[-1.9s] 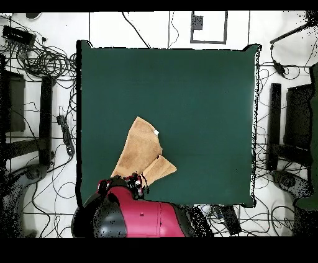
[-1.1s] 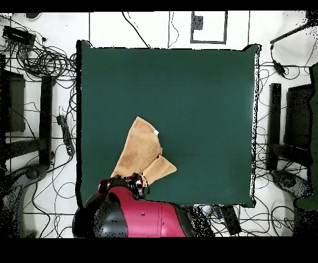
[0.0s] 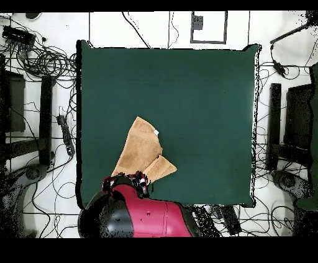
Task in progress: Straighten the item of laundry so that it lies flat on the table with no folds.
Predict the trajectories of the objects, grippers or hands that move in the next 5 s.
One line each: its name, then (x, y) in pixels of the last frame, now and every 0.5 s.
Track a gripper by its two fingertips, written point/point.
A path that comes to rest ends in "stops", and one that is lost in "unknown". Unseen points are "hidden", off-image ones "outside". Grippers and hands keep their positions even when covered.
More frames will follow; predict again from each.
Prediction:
gripper: (127, 173)/(140, 172) (130, 165)/(143, 164) (136, 161)/(148, 161) (139, 161)/(151, 161) (140, 163)/(151, 163) (139, 166)/(150, 166) (140, 168)/(150, 168) (140, 169)/(151, 168) (140, 170)/(151, 169) (139, 172)/(149, 170) (134, 176)/(143, 172)

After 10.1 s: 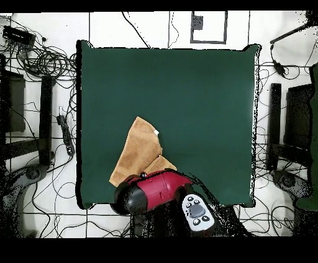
gripper: (134, 181)/(143, 176) (137, 175)/(146, 171) (142, 169)/(152, 165) (147, 167)/(157, 164) (148, 167)/(158, 164) (148, 165)/(158, 161) (148, 162)/(158, 158) (149, 158)/(159, 155) (155, 153)/(165, 150) (161, 149)/(172, 147) (161, 146)/(172, 144)

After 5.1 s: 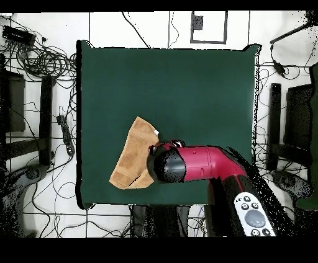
gripper: (162, 147)/(172, 144) (156, 146)/(166, 142) (155, 151)/(163, 144) (150, 151)/(157, 143) (147, 151)/(154, 143) (151, 147)/(157, 138) (161, 133)/(166, 123) (171, 122)/(174, 112) (182, 110)/(184, 100) (196, 96)/(198, 86) (206, 89)/(208, 78)

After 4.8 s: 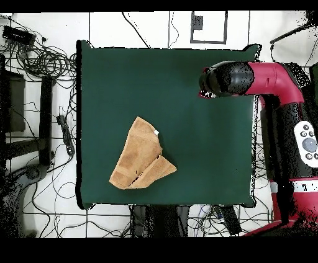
gripper: (202, 91)/(205, 80) (215, 91)/(218, 81) (226, 103)/(229, 94) (230, 107)/(233, 98) (229, 104)/(232, 94) (225, 96)/(228, 87) (224, 88)/(228, 79) (221, 82)/(225, 73) (210, 82)/(214, 73) (211, 87)/(214, 78) (222, 86)/(227, 77)

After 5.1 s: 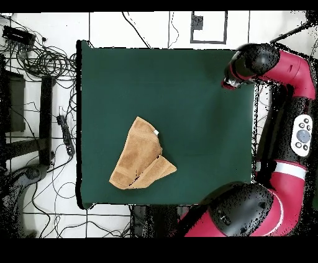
gripper: (224, 85)/(228, 76) (228, 83)/(232, 73) (226, 87)/(230, 77) (221, 96)/(224, 86) (217, 99)/(220, 90) (219, 98)/(222, 88) (219, 93)/(223, 84) (217, 93)/(221, 84) (220, 94)/(223, 84) stops

